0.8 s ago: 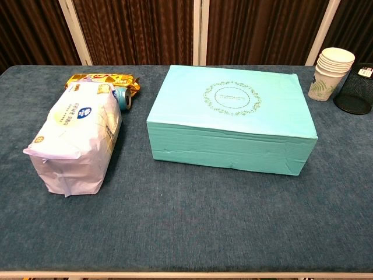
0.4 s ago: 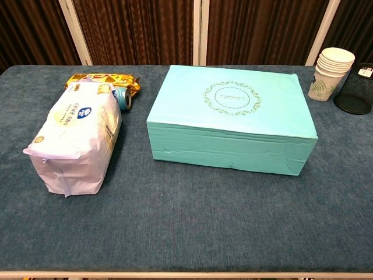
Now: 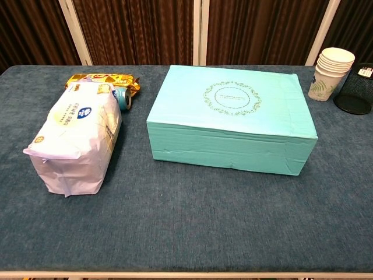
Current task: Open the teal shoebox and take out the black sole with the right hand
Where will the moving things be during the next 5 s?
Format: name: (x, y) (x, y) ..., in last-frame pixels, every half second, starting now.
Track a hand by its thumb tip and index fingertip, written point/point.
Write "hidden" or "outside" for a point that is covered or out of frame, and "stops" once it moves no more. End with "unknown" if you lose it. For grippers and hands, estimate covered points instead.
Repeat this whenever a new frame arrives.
teal shoebox: (231, 119) (231, 119) (228, 120) (225, 122) (223, 120) (226, 107) (228, 86) (234, 76) (237, 77) (232, 90) (230, 98)
black shoe sole: hidden hidden hidden hidden hidden (231, 111) (227, 103) (229, 97) stops
right robot hand: outside (320, 112)/(286, 60) (310, 123)/(270, 76) (300, 132)/(258, 95) (298, 128)/(267, 98) (307, 110)/(296, 66) (302, 79)/(314, 42) (300, 39)/(323, 24) outside outside (274, 52)/(258, 0)

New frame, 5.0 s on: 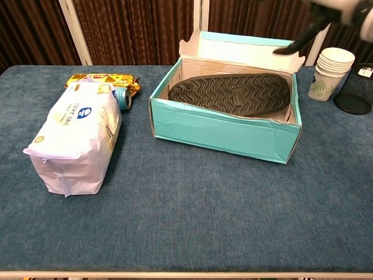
teal shoebox: (230, 98) (230, 98) (230, 98) (233, 100) (239, 104) (238, 104) (235, 103) stops
black shoe sole: (230, 96) (230, 96) (230, 97) (232, 102) (234, 110) (226, 107) (219, 79) (196, 55) (175, 111) (181, 184) (181, 176)
right robot hand: (274, 52)/(258, 0) (251, 93)/(216, 53) (244, 102)/(211, 69) (242, 109)/(211, 82) (241, 114)/(212, 94) (231, 111)/(207, 93) (225, 78)/(206, 57) (212, 52)/(196, 22) (206, 107)/(184, 73) (196, 171)/(171, 149) (197, 178)/(133, 125)

